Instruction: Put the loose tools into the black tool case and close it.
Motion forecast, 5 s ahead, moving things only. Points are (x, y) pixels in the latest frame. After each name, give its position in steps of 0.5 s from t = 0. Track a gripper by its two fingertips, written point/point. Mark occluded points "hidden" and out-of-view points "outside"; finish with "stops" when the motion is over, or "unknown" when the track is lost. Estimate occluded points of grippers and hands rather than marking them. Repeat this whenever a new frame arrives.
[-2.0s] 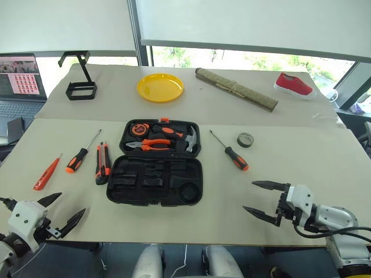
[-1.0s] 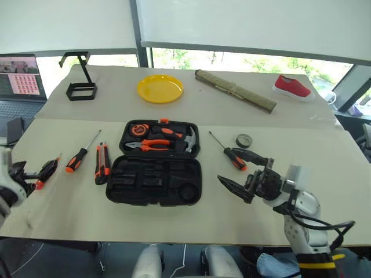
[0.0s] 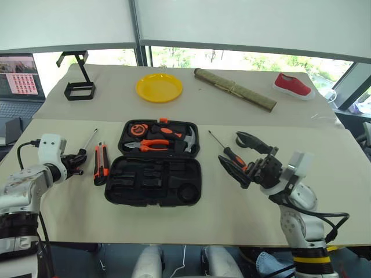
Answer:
black and orange screwdriver: (78, 156) (132, 141) (148, 162) (146, 162) (143, 162) (147, 161) (148, 161) (146, 162) (145, 163) (144, 164) (141, 165)
black and orange screwdriver: (231, 154) (234, 155) (232, 154) (231, 154) (232, 154) (235, 155) (235, 155) (233, 155) (230, 154) (228, 153) (220, 145)
left gripper: (71, 156)/(86, 155) (141, 137)/(139, 145) (152, 159)/(150, 166) (151, 159)/(148, 167) (147, 156)/(144, 165) (147, 146)/(144, 157) (150, 158)/(148, 165) (133, 164)/(135, 178) (116, 171)/(122, 191) (110, 171)/(119, 196) (112, 176)/(121, 200)
right gripper: (236, 133)/(218, 156) (246, 146)/(232, 171) (225, 156)/(215, 184) (225, 157)/(214, 185) (226, 157)/(215, 184) (225, 156)/(214, 183) (228, 157)/(216, 183) (243, 161)/(228, 182) (259, 164)/(239, 180) (253, 151)/(236, 166) (229, 143)/(222, 156)

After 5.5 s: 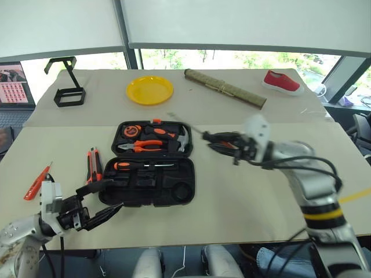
black and orange screwdriver: (212, 138) (168, 170) (166, 170) (164, 170) (162, 170) (163, 171) (163, 173) (166, 173) stops
orange voltage tester pen: (37, 184) (45, 177) (45, 177) (45, 177) (43, 178) (41, 180) (37, 184) (38, 182) (40, 180) (40, 179) (47, 177)
orange and black utility knife: (94, 169) (101, 166) (101, 166) (101, 166) (100, 166) (97, 168) (94, 170) (96, 169) stops
roll of black tape: (236, 139) (243, 140) (243, 140) (243, 140) (243, 140) (240, 140) (235, 139) (238, 140) (241, 141) stops
left gripper: (114, 181)/(124, 203) (88, 189)/(105, 208) (90, 186)/(107, 205) (89, 183)/(107, 203) (88, 181)/(106, 200) (90, 182)/(108, 201) (89, 182)/(108, 200) (71, 184)/(93, 199) (44, 190)/(69, 195) (33, 184)/(58, 184) (38, 176)/(62, 174)
right gripper: (205, 136)/(208, 145) (176, 165)/(173, 175) (173, 164)/(171, 175) (168, 164)/(166, 174) (158, 164)/(158, 172) (157, 166)/(157, 170) (152, 167)/(153, 172) (158, 152)/(157, 158) (185, 154)/(180, 175) (196, 150)/(189, 178) (202, 150)/(193, 182)

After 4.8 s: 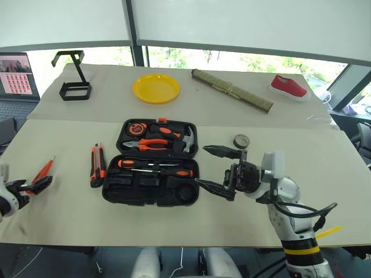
orange voltage tester pen: (41, 178) (68, 176) (104, 173) (133, 175) (134, 174) (135, 174) (136, 172) (138, 171) (140, 170) (138, 171) (137, 172)
left gripper: (27, 181)/(52, 177) (61, 174)/(79, 174) (99, 169)/(106, 175) (133, 169)/(130, 180) (136, 168)/(132, 182) (139, 166)/(133, 185) (148, 162)/(141, 180) (146, 167)/(143, 177) (145, 171)/(144, 175) (145, 170)/(142, 174) (144, 169)/(140, 173)
right gripper: (202, 148)/(194, 180) (207, 154)/(198, 186) (215, 160)/(206, 192) (221, 164)/(213, 198) (218, 164)/(210, 197) (216, 163)/(207, 196) (214, 163)/(206, 196) (212, 163)/(204, 196) stops

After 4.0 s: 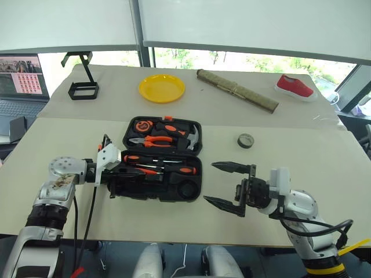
orange voltage tester pen: (140, 170) (138, 171) (137, 172) stops
orange and black utility knife: (103, 164) (102, 165) (101, 166) (100, 167) (99, 167) (98, 167) (98, 167) (98, 165) (98, 165) (126, 169) (145, 180)
left gripper: (145, 171)/(144, 175) (145, 170)/(142, 174) (144, 169)/(140, 173) (143, 169)/(139, 173) (119, 164)/(125, 165) (95, 160)/(112, 158) (85, 160)/(107, 158) (89, 160)/(107, 159) (93, 160)/(107, 159) (125, 163)/(130, 171) (145, 172)/(145, 190)
right gripper: (211, 164)/(203, 196) (211, 164)/(203, 197) (211, 165)/(203, 197) (211, 164)/(203, 197) (211, 162)/(203, 195) (210, 159)/(203, 192) (209, 156)/(202, 190) (207, 153)/(200, 187) (206, 151)/(198, 185) (208, 159)/(203, 194) (210, 171)/(206, 206)

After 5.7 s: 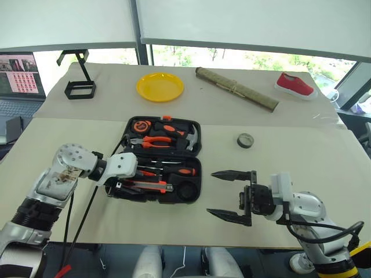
black and orange screwdriver: (146, 160) (145, 161) (145, 162) (145, 163) (148, 164) (145, 165) (145, 165) (143, 166) (139, 166) (140, 166) (143, 166)
orange voltage tester pen: (136, 173) (135, 173) (135, 174) (136, 175) (138, 176) (136, 177) (135, 177) (133, 178) (130, 180) (131, 179) (134, 179)
orange and black utility knife: (146, 186) (147, 189) (146, 190) (146, 191) (148, 192) (146, 193) (146, 193) (145, 195) (142, 195) (143, 195) (146, 194)
roll of black tape: (245, 141) (244, 141) (244, 141) (244, 141) (245, 142) (243, 142) (244, 141) (243, 140) (224, 141) (197, 160) (193, 181)
left gripper: (145, 175)/(145, 196) (152, 172)/(148, 195) (152, 174)/(149, 183) (151, 181)/(148, 186) (154, 185)/(150, 189) (120, 168)/(127, 188) (114, 160)/(122, 186) (121, 156)/(129, 181) (122, 170)/(126, 200) (117, 177)/(121, 207) (113, 178)/(119, 205)
right gripper: (210, 174)/(206, 209) (210, 173)/(205, 208) (209, 170)/(204, 204) (209, 169)/(203, 202) (209, 169)/(203, 201) (257, 167)/(241, 189) (264, 157)/(248, 173) (243, 136)/(234, 152) (224, 139)/(220, 150) (197, 161)/(197, 170) (193, 181)/(195, 194)

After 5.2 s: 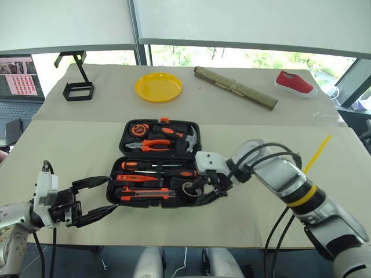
black and orange screwdriver: (145, 166) (145, 165) (148, 165) (154, 167) (159, 172) (165, 177) (168, 178) (168, 178) (167, 170) (167, 169) (168, 174)
black and orange screwdriver: (172, 173) (172, 173) (175, 172) (181, 174) (187, 179) (192, 184) (196, 186) (196, 187) (194, 177) (194, 176) (195, 182)
orange voltage tester pen: (135, 178) (136, 178) (139, 178) (145, 181) (151, 185) (156, 190) (159, 192) (160, 193) (159, 183) (159, 183) (159, 188)
orange and black utility knife: (147, 194) (148, 194) (151, 194) (159, 196) (164, 202) (168, 207) (171, 210) (172, 210) (171, 200) (172, 199) (172, 205)
roll of black tape: (191, 189) (190, 192) (193, 192) (202, 193) (208, 199) (214, 206) (218, 209) (218, 209) (216, 198) (217, 197) (218, 202)
black tool case: (157, 165) (158, 165) (161, 164) (167, 166) (173, 171) (179, 176) (182, 178) (182, 178) (181, 164) (181, 166) (183, 177)
left gripper: (112, 178)/(118, 204) (114, 172)/(119, 191) (119, 165)/(120, 175) (124, 162)/(125, 168) (120, 163)/(127, 170) (117, 164)/(130, 172) (130, 160)/(141, 165) (145, 156)/(148, 160) (140, 145)/(142, 149) (135, 148)/(138, 152) (132, 159)/(136, 162)
right gripper: (191, 189)/(195, 204) (193, 180)/(197, 196) (198, 164)/(199, 173) (206, 155)/(206, 160) (222, 157)/(217, 165) (237, 159)/(228, 170) (233, 151)/(225, 160) (219, 156)/(216, 162) (219, 144)/(217, 149) (227, 146)/(223, 152) (233, 156)/(227, 162)

